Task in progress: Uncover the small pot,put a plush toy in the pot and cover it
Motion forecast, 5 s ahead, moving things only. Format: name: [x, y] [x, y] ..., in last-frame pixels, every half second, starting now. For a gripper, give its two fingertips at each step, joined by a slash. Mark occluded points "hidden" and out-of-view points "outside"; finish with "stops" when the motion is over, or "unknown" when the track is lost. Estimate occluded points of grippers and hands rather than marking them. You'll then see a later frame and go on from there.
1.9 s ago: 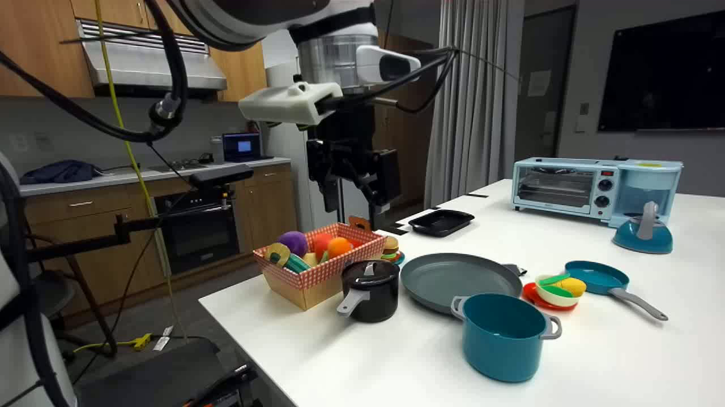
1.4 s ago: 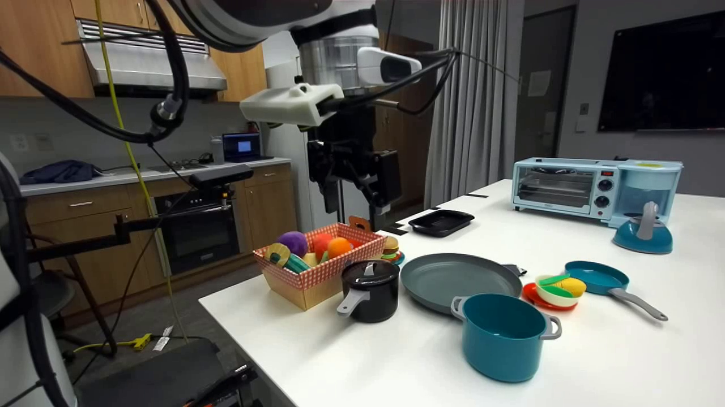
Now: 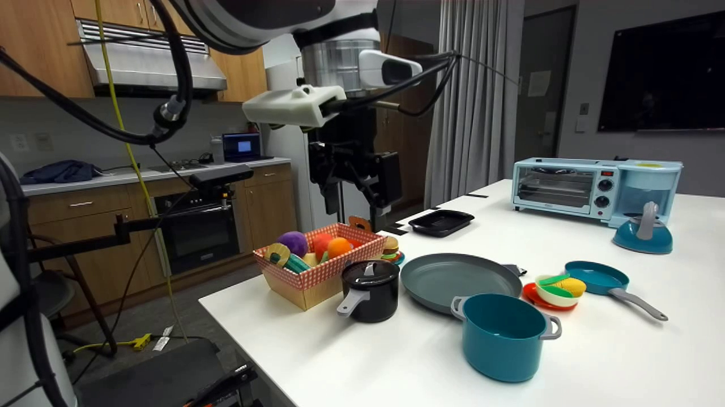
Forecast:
glass lid with gray handle: [369, 272] [369, 272] [369, 272] [369, 272] [369, 272] [370, 272] [371, 272] [372, 271] [375, 260] [392, 251] [414, 261]
gripper: [377, 229]/[336, 213] [373, 249]/[331, 234] [378, 252]/[336, 242] [382, 256]/[339, 249] [389, 264]/[346, 257] [390, 268]/[348, 261] [384, 268]/[358, 265] [379, 265]/[372, 264] [379, 259]/[372, 258] [393, 236]/[386, 236] [428, 251]/[419, 250]

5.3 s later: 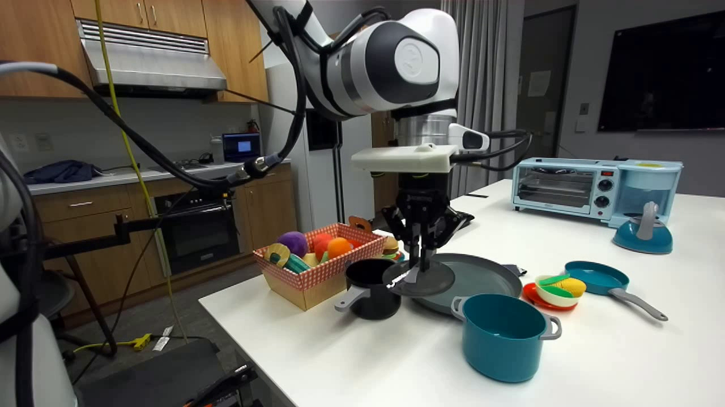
glass lid with gray handle: [418, 277] [403, 308] [413, 311] [425, 313] [424, 335] stops
gripper: [424, 270]/[416, 268] [409, 301]/[400, 298] [413, 318]/[405, 315] [430, 308]/[422, 305] [434, 316]/[419, 311] [441, 319]/[401, 305] [451, 304]/[404, 292] [448, 267]/[402, 261] [412, 237]/[370, 237] [374, 227]/[335, 230] [356, 227]/[318, 230]

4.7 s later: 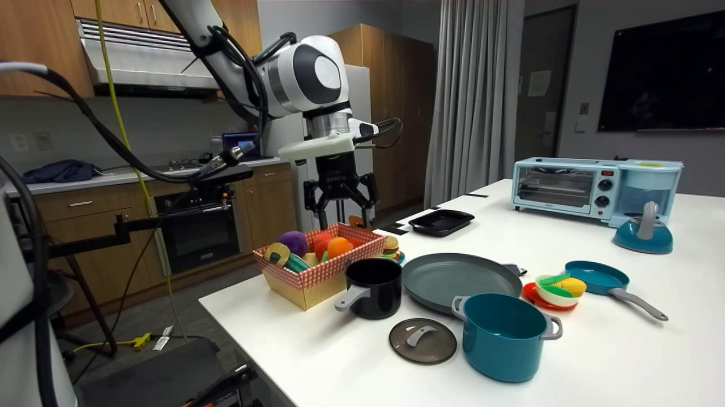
orange plush toy: [339, 249] [339, 249] [339, 249] [336, 249] [334, 250] [335, 245] [350, 237] [370, 230] [373, 244] [370, 265] [365, 286]
gripper: [366, 226]/[327, 229] [354, 230]/[315, 233] [353, 241]/[315, 242] [352, 245]/[318, 246] [343, 250]/[330, 250] [342, 246]/[336, 246] [352, 229]/[346, 229] [377, 226]/[370, 227] [389, 240]/[382, 240] [384, 261]/[365, 260] [392, 259]/[353, 257]

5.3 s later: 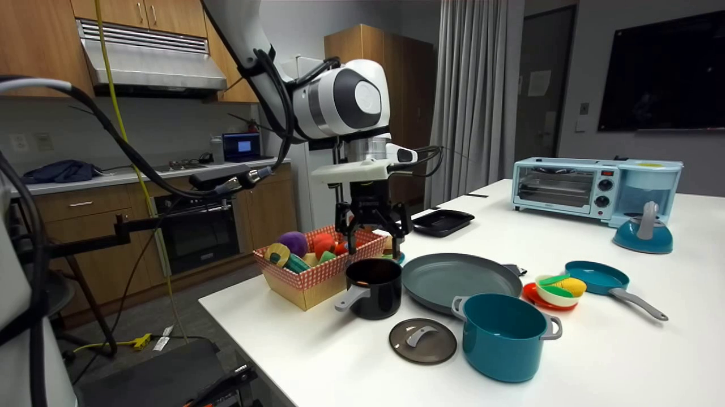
glass lid with gray handle: [423, 340] [423, 340] [423, 340] [423, 340] [423, 340] [423, 340] [424, 341] [435, 346] [434, 341] [419, 309] [406, 278]
gripper: [396, 256]/[355, 254] [415, 253]/[376, 249] [435, 260]/[397, 253] [430, 280]/[403, 271] [425, 302]/[405, 292] [425, 328]/[404, 315] [432, 339]/[410, 326] [441, 342]/[435, 339] [440, 339]/[434, 336] [422, 301]/[416, 299] [411, 264]/[405, 263]

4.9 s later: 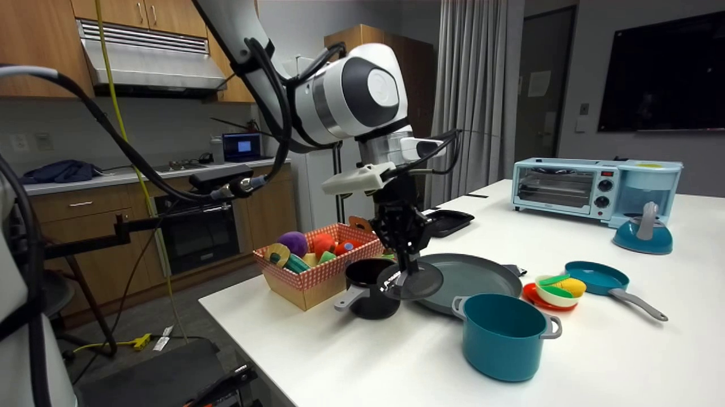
glass lid with gray handle: [410, 280] [396, 270] [382, 260] [382, 265] [376, 270] stops
gripper: [413, 273]/[408, 272] [401, 251]/[395, 251] [385, 252]/[380, 252] [386, 257]/[381, 257] [382, 262]/[377, 261] [388, 261]/[366, 261] [396, 253]/[361, 253] [398, 237]/[365, 236] [412, 219]/[378, 217] [421, 207]/[386, 206] [421, 200]/[385, 200]

